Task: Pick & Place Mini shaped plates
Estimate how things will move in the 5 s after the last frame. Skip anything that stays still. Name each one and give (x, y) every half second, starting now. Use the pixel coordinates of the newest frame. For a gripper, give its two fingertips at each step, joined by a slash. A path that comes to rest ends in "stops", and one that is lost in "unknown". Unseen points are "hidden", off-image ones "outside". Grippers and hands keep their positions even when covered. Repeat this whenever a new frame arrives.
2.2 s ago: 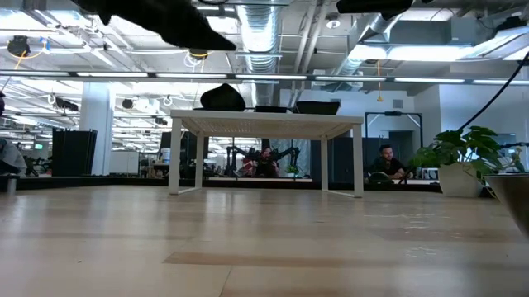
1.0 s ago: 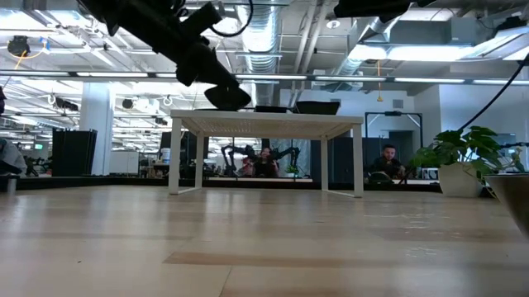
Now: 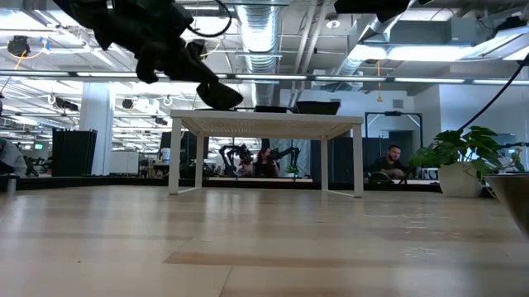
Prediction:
black mini plate: (220, 97) (221, 101) (221, 103) (220, 102) (220, 103) (218, 105) (218, 106) (215, 108) stops
robot's left gripper: (217, 79)/(216, 79) (216, 82)/(216, 83) (218, 85)/(214, 87) (227, 66)/(227, 66) (226, 93)/(227, 94) (222, 99)/(223, 100) (221, 103)/(221, 103) (221, 102)/(221, 103) (212, 9)/(208, 4) outside (161, 13)/(147, 5)
robot's right gripper: outside/(337, 6) outside (332, 1)/(328, 7) outside outside outside outside outside outside outside outside

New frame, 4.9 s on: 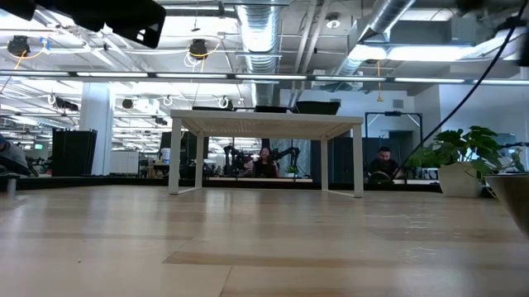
dark square bowl: (519, 205) (519, 205) (519, 205) (519, 205) (509, 209) (492, 217) (478, 223) stops
robot's left gripper: (160, 15)/(146, 7) (165, 1)/outside outside outside outside outside (211, 39)/(198, 50) (239, 52)/(229, 70) (235, 69)/(228, 82) (230, 67)/(225, 79) (227, 84)/(226, 85)
robot's right gripper: outside outside outside outside outside (358, 108)/(359, 108) (296, 94)/(296, 94) (274, 84)/(274, 84) (285, 94)/(285, 94) stops

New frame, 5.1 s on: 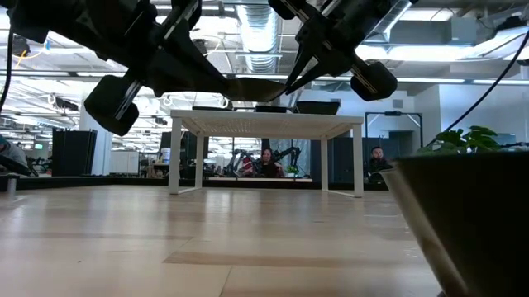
dark leaf-shaped mini plate: (253, 89) (249, 88) (218, 55) (185, 1) (196, 14) (213, 55) (216, 88) (216, 95) stops
robot's left gripper: (227, 84)/(226, 85) (224, 86)/(223, 87) (200, 61)/(200, 62) outside outside (199, 51)/(198, 51) (206, 91)/(206, 91) (209, 90)/(208, 91) (212, 83)/(210, 86) (212, 37)/(208, 38) (230, 48)/(230, 49)
robot's right gripper: (283, 92)/(284, 93) (277, 90)/(282, 95) (267, 66)/(273, 75) (266, 40)/(271, 51) (282, 9)/(286, 24) (277, 17)/(281, 31) (275, 21)/(279, 34) (275, 21)/(279, 34) (275, 21)/(279, 34) (265, 51)/(270, 57) (271, 74)/(271, 74)

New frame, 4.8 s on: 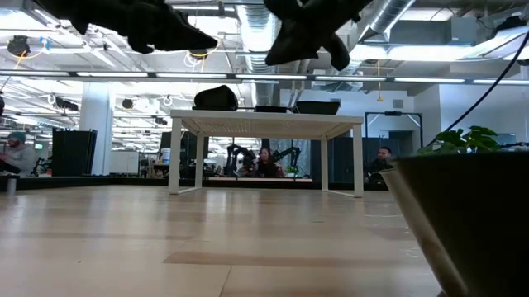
robot's left gripper: (215, 43)/(214, 43) (251, 64)/(251, 64) (238, 81)/(238, 81) (234, 81)/(234, 81) (222, 86)/(222, 86) (215, 84)/(215, 84) (207, 70)/(207, 70) (180, 58)/(180, 58) (175, 105)/(175, 105) (188, 112)/(188, 112) (189, 122)/(189, 122)
robot's right gripper: (266, 62)/(267, 62) (279, 58)/(279, 59) (282, 46)/(282, 46) (284, 37)/(284, 37) (294, 11)/(294, 11) (295, 8)/(295, 9) (295, 8)/(295, 8) (279, 30)/(280, 30) (250, 71)/(250, 71) (227, 86)/(227, 86) (226, 98)/(226, 98)

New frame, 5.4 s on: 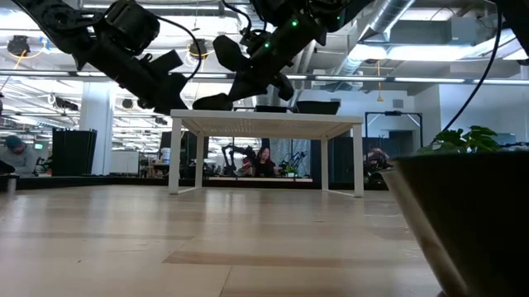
robot's left gripper: (193, 119)/(193, 119) (198, 116)/(198, 116) (197, 107)/(198, 107) (197, 109)/(197, 109) (195, 109)/(195, 109) (194, 89)/(194, 89) (190, 88)/(190, 88) (187, 99)/(187, 99) (182, 107)/(182, 107) (189, 117)/(189, 117) (201, 114)/(201, 114)
robot's right gripper: (228, 99)/(228, 99) (218, 93)/(218, 93) (231, 97)/(231, 97) (238, 102)/(238, 102) (229, 101)/(229, 101) (225, 97)/(225, 97) (234, 102)/(234, 102) (229, 109)/(229, 109) (226, 103)/(226, 103) (231, 104)/(231, 104) (225, 105)/(225, 105)

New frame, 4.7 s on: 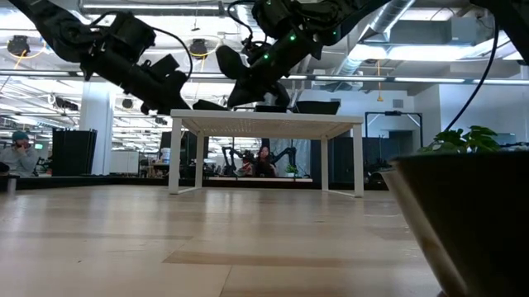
dark leaf-shaped mini plate: (210, 106) (220, 108) (226, 109) stops
robot's left gripper: (194, 117)/(194, 117) (203, 112)/(203, 112) (200, 83)/(200, 83) (216, 83)/(216, 83) (210, 50)/(210, 49) (210, 52)/(210, 49) (209, 57)/(209, 54) (209, 56)/(209, 52) (209, 55)/(209, 51) (209, 51)/(208, 46) outside
robot's right gripper: (229, 104)/(229, 104) (222, 105)/(222, 105) (214, 90)/(214, 90) (238, 40)/(238, 40) outside (372, 4)/(372, 4) outside outside outside outside outside

